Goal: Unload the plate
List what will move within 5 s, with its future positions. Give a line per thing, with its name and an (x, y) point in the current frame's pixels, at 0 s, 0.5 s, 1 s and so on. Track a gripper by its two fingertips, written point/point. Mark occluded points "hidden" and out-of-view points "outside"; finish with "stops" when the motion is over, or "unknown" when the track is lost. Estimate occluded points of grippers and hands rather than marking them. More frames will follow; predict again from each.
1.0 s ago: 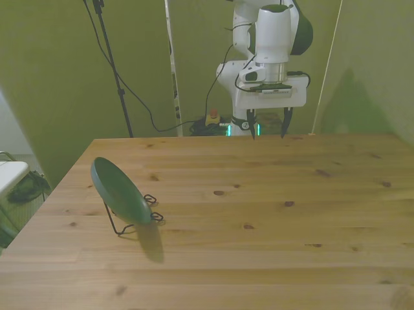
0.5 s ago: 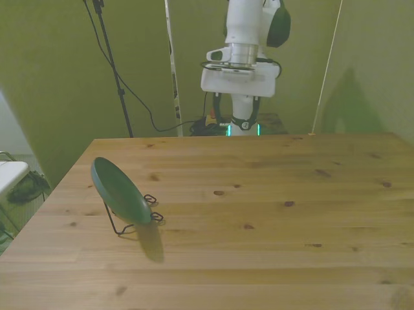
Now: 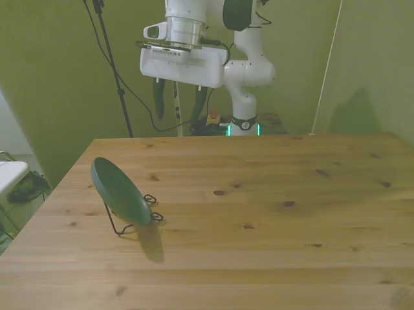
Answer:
green plate: (121, 191) (121, 191) (121, 191) (121, 191) (121, 191) (121, 191) (121, 191) (121, 191) (121, 191) (119, 192) (139, 183)
gripper: (165, 115)/(194, 122) (138, 112)/(167, 121) (90, 125)/(122, 138) (71, 141)/(105, 154) (75, 148)/(108, 159) (75, 154)/(109, 165) (75, 160)/(111, 169) (78, 165)/(113, 172) (87, 171)/(104, 174) (92, 172)/(97, 172) (93, 162)/(93, 162)

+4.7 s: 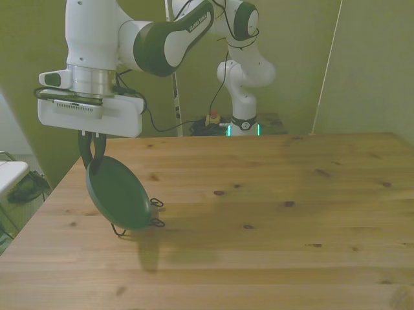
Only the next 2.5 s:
green plate: (118, 193) (152, 177) (213, 193) (253, 228) (258, 240) (258, 240)
gripper: (93, 171)/(94, 171) (107, 151)/(107, 151) (189, 175)/(190, 175) (220, 230)/(220, 230) (220, 239)/(220, 239) (214, 237)/(220, 235)

